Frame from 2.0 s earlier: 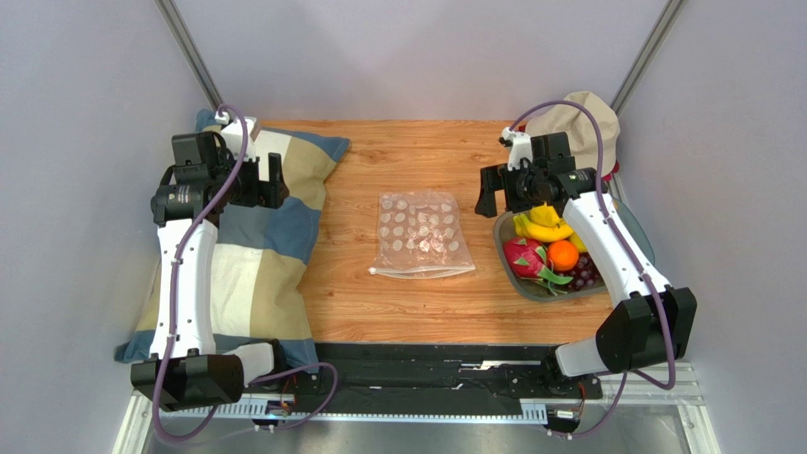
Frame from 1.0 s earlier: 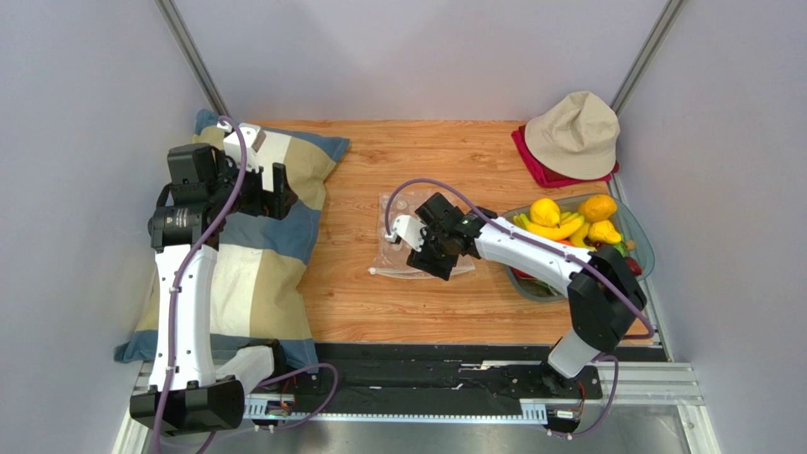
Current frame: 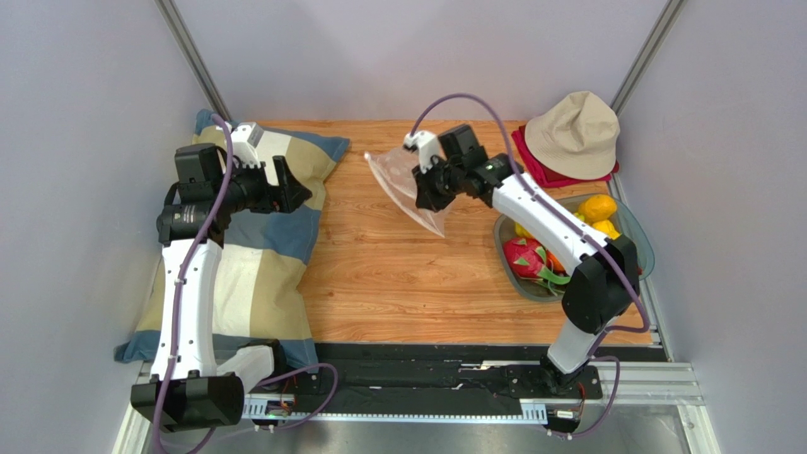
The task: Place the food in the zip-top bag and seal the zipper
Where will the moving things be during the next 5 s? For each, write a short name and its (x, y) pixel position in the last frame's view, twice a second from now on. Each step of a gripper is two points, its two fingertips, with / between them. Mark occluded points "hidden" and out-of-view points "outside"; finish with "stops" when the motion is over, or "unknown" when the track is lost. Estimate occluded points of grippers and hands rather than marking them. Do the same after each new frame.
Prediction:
clear dotted zip-top bag: (411, 188) (389, 188) (369, 206) (367, 214) (372, 209) (383, 224) (377, 227) (383, 220) (393, 225) (390, 233) (383, 236)
robot's left gripper: (280, 191)/(310, 192) (320, 166)/(343, 166) (348, 184)/(365, 181) (363, 188)/(364, 188) (351, 200)/(351, 200) (387, 206)/(387, 206) (394, 207)/(394, 207) (360, 194)/(360, 194) (358, 212)/(358, 212) (377, 218)/(377, 218) (383, 219)/(383, 219)
robot's right gripper: (417, 206)/(417, 206) (384, 182)/(384, 182) (372, 199)/(372, 199) (372, 210)/(372, 210) (396, 211)/(396, 211) (407, 209)/(422, 210) (407, 221)/(422, 217) (425, 225)/(425, 225) (439, 226)/(444, 224) (466, 218)/(486, 209) (537, 218)/(563, 210)

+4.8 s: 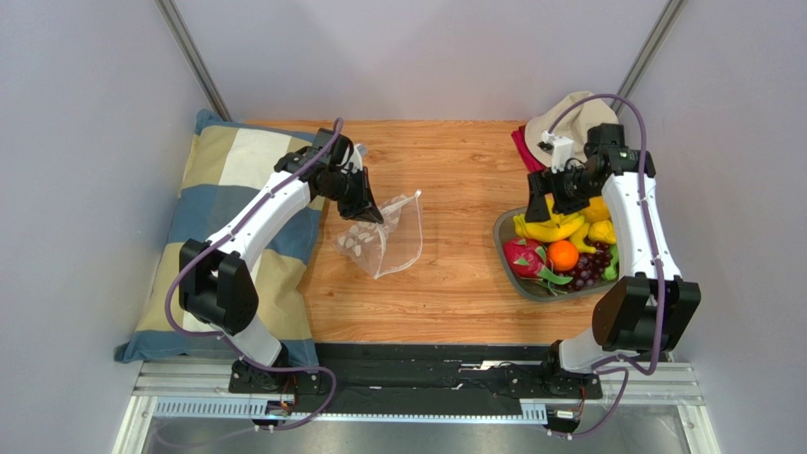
clear dotted zip-top bag: (383, 236) (383, 236) (383, 236) (390, 234) (394, 232) (392, 233) (398, 240) (398, 230) stops
round yellow pear: (545, 212) (545, 212) (545, 212) (517, 175) (422, 197) (415, 219) (400, 242) (384, 257) (392, 248) stops
robot's left gripper: (382, 220)/(382, 220) (384, 220)/(384, 220) (385, 221)/(385, 221) (394, 217)/(394, 217) (397, 211)/(397, 211) (403, 208)/(403, 208) (405, 207)/(405, 207) (405, 206)/(405, 206) (387, 205)/(387, 205) (378, 216)/(378, 216) (379, 216)/(379, 216)
robot's right gripper: (525, 220)/(549, 211) (540, 211)/(568, 207) (540, 216)/(556, 215) (523, 178)/(539, 179) (422, 194)/(431, 185) (417, 224)/(429, 213) (409, 229)/(428, 209) (426, 220)/(444, 214) (436, 214)/(436, 214) (444, 214)/(447, 213) (497, 215)/(517, 205)

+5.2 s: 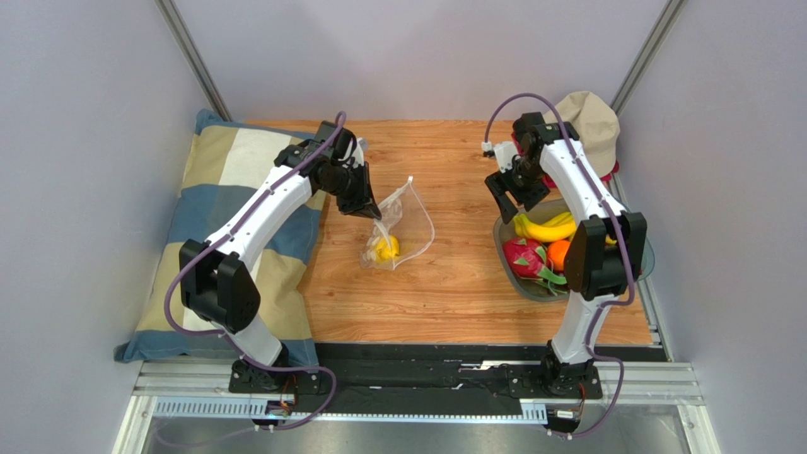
clear dotted zip-top bag: (398, 227) (396, 229) (396, 228) (395, 225) (392, 221) (389, 219) stops
round yellow pear: (387, 248) (386, 249) (386, 248) (385, 245) (383, 243) (380, 241) (377, 240) (372, 238) (378, 235) (389, 237) (385, 242)
yellow banana bunch: (549, 227) (549, 227) (539, 212) (501, 179) (430, 161) (397, 191) (396, 191) (397, 189) (397, 173) (398, 153) (396, 179)
robot's left gripper: (380, 216)/(380, 216) (381, 217)/(381, 217) (385, 212)/(385, 212) (386, 208)/(386, 208) (391, 202)/(391, 202) (388, 198)/(388, 198) (387, 200)/(387, 200) (385, 194)/(385, 194) (380, 185)/(380, 185) (380, 178)/(380, 178) (376, 176)/(376, 176)
robot's right gripper: (506, 222)/(525, 211) (516, 221)/(520, 218) (516, 209)/(516, 209) (506, 160)/(506, 160) (441, 123)/(441, 123) (417, 165)/(416, 165) (416, 163)/(416, 163) (419, 159)/(419, 159) (418, 140)/(418, 141) (422, 122)/(422, 122) (410, 156)/(410, 157)

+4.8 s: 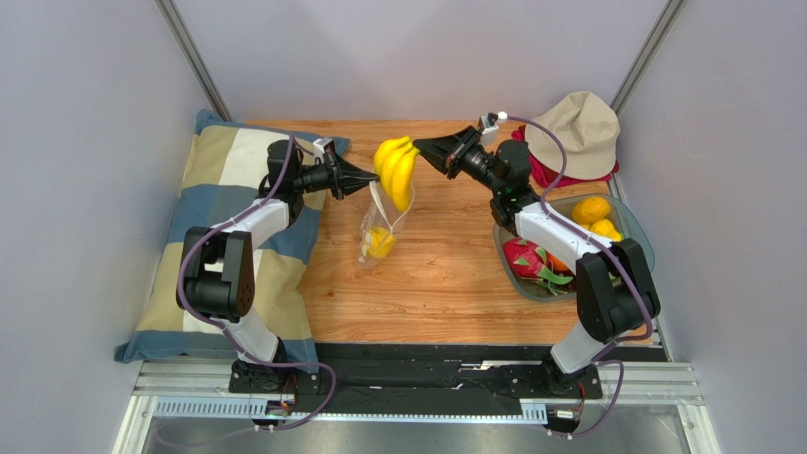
clear dotted zip-top bag: (386, 218) (394, 207) (402, 210) (398, 218) (397, 223) (396, 220) (398, 224) (403, 220) (403, 233) stops
round yellow pear: (380, 243) (395, 240) (407, 238) (401, 246) (398, 251) (399, 250) (398, 258) (406, 260) (399, 279) stops
yellow banana bunch: (396, 169) (397, 200) (402, 219) (398, 227) (397, 233) (398, 226) (398, 230) (405, 228) (401, 245) stops
robot's left gripper: (378, 177)/(378, 177) (374, 175)/(374, 175) (376, 180)/(376, 180) (378, 187)/(378, 187) (381, 192)/(381, 192) (381, 194)/(381, 194) (385, 203)/(385, 203) (379, 195)/(379, 195) (385, 209)/(385, 209) stops
robot's right gripper: (414, 143)/(414, 144) (393, 178)/(393, 179) (383, 200)/(383, 200) (376, 235)/(376, 234) (384, 233)/(384, 233) (390, 228)/(399, 205) (412, 229)/(424, 224) (420, 218)/(420, 218) (433, 216)/(442, 219) (516, 222)/(542, 217) (522, 256)/(547, 239)

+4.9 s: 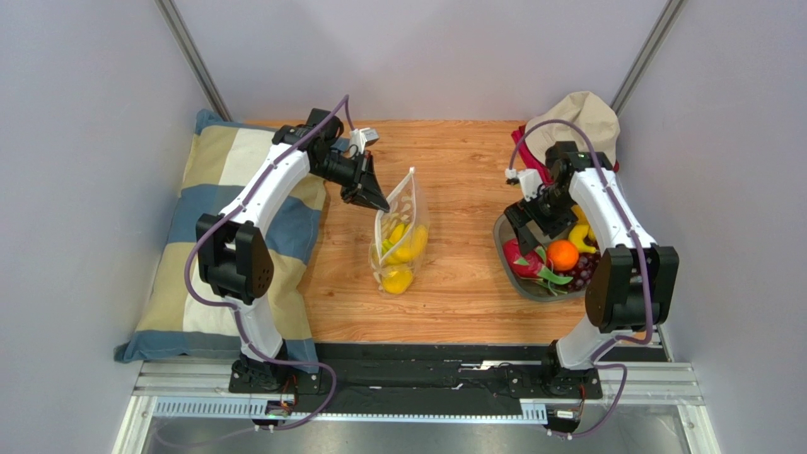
pink dragon fruit: (530, 261) (530, 261) (518, 250) (518, 250) (518, 252) (515, 243) (514, 240) (514, 244) (514, 243) (518, 229) (513, 176)
round orange: (562, 255) (562, 255) (555, 250) (555, 250) (560, 250) (554, 246) (550, 243) stops
dark purple grapes: (588, 269) (588, 269) (569, 267) (569, 267) (569, 267) (567, 264) stops
yellow-orange mango: (591, 211) hidden (567, 212) hidden hidden hidden hidden hidden hidden hidden (543, 222)
robot's left gripper: (390, 209)/(390, 209) (390, 210)/(390, 210) (393, 205)/(393, 205) (397, 205)/(397, 205) (397, 205)/(397, 205) (397, 206)/(397, 206) (397, 206)/(397, 206) (397, 206)/(397, 206) (397, 206)/(397, 206) (397, 205)/(397, 205) (406, 201)/(406, 201)
robot's right gripper: (523, 254)/(549, 238) (523, 269)/(543, 250) (523, 218)/(523, 218) (511, 255)/(539, 245) (508, 266)/(539, 259) (517, 263)/(527, 261) (524, 244)/(524, 244) (515, 267)/(531, 265) (510, 272)/(532, 270) (520, 265)/(521, 265) (509, 214)/(510, 214)

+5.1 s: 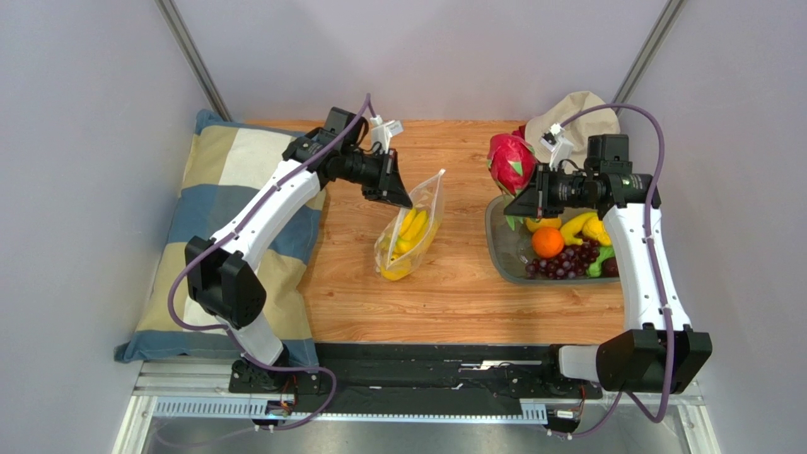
clear dotted zip-top bag: (411, 230) (434, 210) (398, 206) (396, 230) (400, 241) (400, 241) (401, 244) (403, 246) (403, 242) (403, 242) (423, 246)
round yellow pear: (397, 266) (427, 249) (373, 241) (371, 266) (367, 271) (368, 270) (372, 275) (368, 268) (368, 266) (368, 266) (415, 294)
yellow banana bunch: (412, 233) (440, 216) (385, 210) (384, 236) (385, 242) (386, 242) (385, 246) (386, 242) (386, 241) (386, 241) (422, 264)
pink dragon fruit: (512, 168) (502, 165) (497, 157) (458, 192) (439, 233) (434, 230) (423, 231) (422, 238) (421, 240) (421, 240) (433, 241)
robot's left gripper: (411, 204)/(411, 204) (437, 193)/(437, 193) (395, 168)/(395, 168) (410, 197)/(410, 197) (418, 209)/(418, 209) (421, 212)/(421, 212) (422, 214)/(422, 214) (421, 212)/(421, 212) (417, 207)/(417, 207) (415, 209)/(415, 209) (403, 210)/(403, 210)
robot's right gripper: (505, 211)/(506, 211) (486, 215)/(486, 215) (485, 202)/(485, 202) (454, 234)/(454, 234) (445, 266)/(445, 266) (436, 259)/(437, 260) (425, 256)/(425, 257) (408, 240)/(427, 245) (446, 248)/(462, 246) (442, 260)/(442, 260) (447, 233)/(447, 233)

